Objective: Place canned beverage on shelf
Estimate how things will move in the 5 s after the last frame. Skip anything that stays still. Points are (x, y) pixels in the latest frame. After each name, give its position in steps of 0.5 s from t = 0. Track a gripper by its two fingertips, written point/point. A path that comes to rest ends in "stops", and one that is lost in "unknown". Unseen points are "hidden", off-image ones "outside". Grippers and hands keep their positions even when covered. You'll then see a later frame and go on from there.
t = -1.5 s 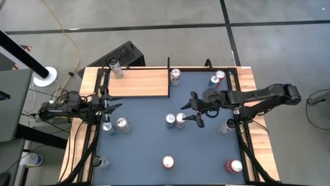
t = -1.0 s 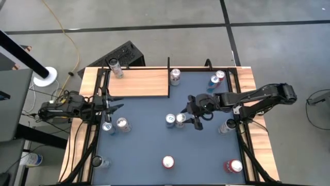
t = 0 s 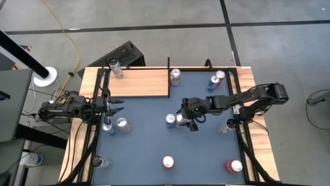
blue and silver Red Bull can: (213, 84) (213, 84) (213, 84) (213, 84) hidden hidden hidden hidden (178, 68) (154, 70) (149, 78)
robot's right gripper: (179, 125)/(176, 114) (179, 122)/(177, 111) (194, 85)/(202, 77) (208, 77)/(218, 72) (209, 82)/(219, 78) (209, 83)/(217, 79) (210, 82)/(215, 79) (203, 79)/(208, 76) (183, 69)/(188, 64) (150, 69)/(152, 62) (147, 78)/(148, 72)

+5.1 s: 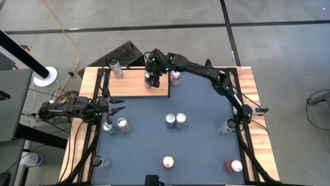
robot's left gripper: (124, 102)/(125, 107) (124, 102)/(125, 107) (125, 103)/(125, 108) (125, 103)/(125, 108) (125, 104)/(125, 109) (125, 104)/(125, 109) (125, 104)/(125, 109) (125, 106)/(125, 111) (125, 104)/(125, 109) (131, 94)/(133, 99) (148, 80)/(150, 87)
robot's right gripper: (148, 79)/(149, 73) (150, 82)/(151, 75) (150, 83)/(151, 75) (150, 79)/(151, 69) (157, 85)/(157, 79) (158, 81)/(158, 81) (158, 87)/(158, 87) (157, 85)/(157, 85) (158, 79)/(158, 79) (164, 75)/(164, 75) (172, 69)/(172, 69)

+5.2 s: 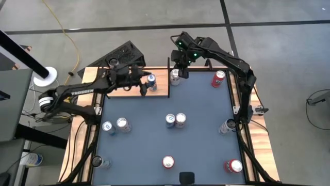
blue and silver Red Bull can: (152, 83) (154, 81) (158, 104) (149, 121) (143, 129) (141, 131) (141, 129) hidden (140, 110) (134, 104) (127, 99)
robot's left gripper: (152, 73)/(156, 82) (154, 72)/(160, 82) (153, 75)/(158, 85) (153, 98)/(152, 110) (147, 124)/(143, 134) (147, 127)/(142, 136) (148, 125)/(143, 132) (151, 120)/(146, 126) (149, 110)/(144, 115) (145, 106)/(141, 112) (128, 94)/(128, 101)
robot's right gripper: (175, 68)/(175, 68) (177, 67)/(177, 67) (177, 67)/(177, 67) (177, 79)/(177, 79) (174, 85)/(174, 85) (172, 87)/(172, 87) (172, 86)/(172, 86) (175, 83)/(175, 83) (176, 77)/(176, 77) (179, 83)/(179, 83) (182, 86)/(182, 86)

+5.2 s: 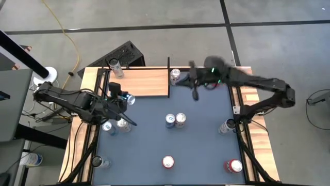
blue and silver Red Bull can: (124, 97) (128, 102) (132, 107) (136, 109) (138, 109) (139, 107) (139, 107) (141, 107) (145, 107) (144, 107) (145, 104)
robot's left gripper: (129, 93)/(129, 101) (139, 104)/(137, 113) (137, 101)/(136, 110) (139, 104)/(137, 113) (140, 103)/(138, 112) (141, 102)/(139, 110) (141, 101)/(139, 110) (142, 100)/(141, 109) (146, 101)/(144, 110) (145, 101)/(143, 110) (143, 98)/(141, 109)
robot's right gripper: (174, 86)/(174, 86) (157, 104)/(157, 103) (149, 109)/(148, 99) (146, 114)/(144, 103) (142, 112)/(141, 101) (142, 112)/(141, 101) (143, 112)/(142, 100) (143, 112)/(141, 99) (142, 112)/(140, 100) (142, 109)/(141, 101) (144, 106)/(143, 98)

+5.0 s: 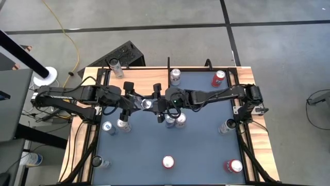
blue and silver Red Bull can: (145, 104) (143, 93) (140, 86) (136, 87) (135, 88) (134, 88) (133, 89) (131, 89) (130, 88) (129, 86) (131, 88)
robot's left gripper: (143, 98)/(141, 109) (128, 90)/(129, 101) (110, 78)/(111, 81) (119, 84)/(117, 85) (126, 87)/(122, 89) (131, 88)/(125, 91) (132, 86)/(126, 88) (131, 81)/(124, 84) (129, 80)/(124, 83) (123, 75)/(120, 81) (130, 76)/(134, 84)
robot's right gripper: (144, 106)/(143, 98) (144, 97)/(143, 89) (142, 92)/(142, 84) (139, 100)/(139, 93) (139, 97)/(140, 89) (139, 97)/(140, 90) (139, 102)/(139, 95) (137, 101)/(137, 94) (136, 102)/(137, 94) (141, 101)/(141, 88) (154, 95)/(154, 84)

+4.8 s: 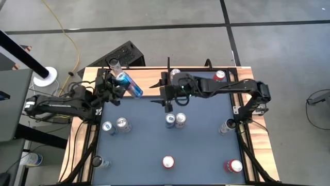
blue and silver Red Bull can: (129, 85) (134, 93) (136, 95) (139, 97) (141, 98) (141, 100) (141, 99) (139, 91) (136, 82) stops
robot's left gripper: (128, 75)/(129, 82) (137, 86)/(139, 95) (140, 89)/(141, 98) (143, 91)/(143, 101) (144, 93)/(144, 103) (145, 95)/(144, 104) (144, 95)/(144, 105) (128, 82)/(132, 92) (124, 81)/(128, 91) stops
robot's right gripper: (151, 99)/(151, 87) (150, 96)/(149, 84) (144, 98)/(142, 87) (142, 98)/(141, 87) (140, 103)/(138, 92) (140, 106)/(137, 95) (140, 104)/(139, 97) (142, 94)/(142, 86) (138, 80)/(139, 74) (133, 78)/(135, 73) (135, 80)/(137, 73)

